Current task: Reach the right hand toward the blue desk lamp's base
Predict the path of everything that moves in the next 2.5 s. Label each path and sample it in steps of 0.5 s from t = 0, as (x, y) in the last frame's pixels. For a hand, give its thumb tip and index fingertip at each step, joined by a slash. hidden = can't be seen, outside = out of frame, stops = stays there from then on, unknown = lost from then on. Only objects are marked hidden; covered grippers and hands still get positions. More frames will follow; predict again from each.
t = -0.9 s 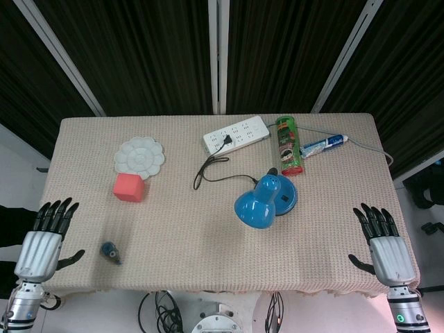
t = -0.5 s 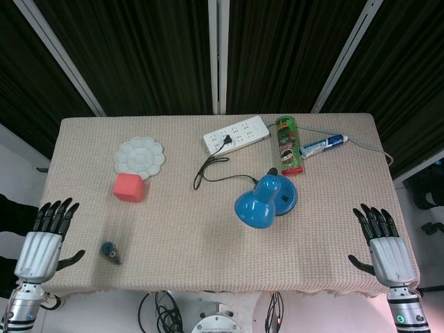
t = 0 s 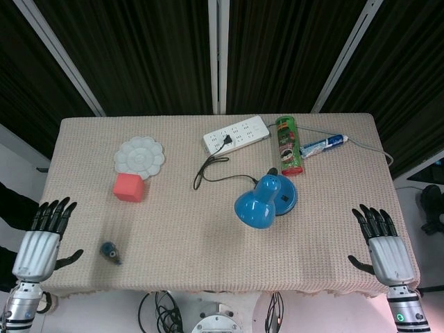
right robot hand: (349, 256)/(352, 210) (343, 252)/(342, 205) (324, 238)/(315, 199) (307, 230)/(297, 197) (301, 230)/(289, 197) (297, 230)/(284, 198)

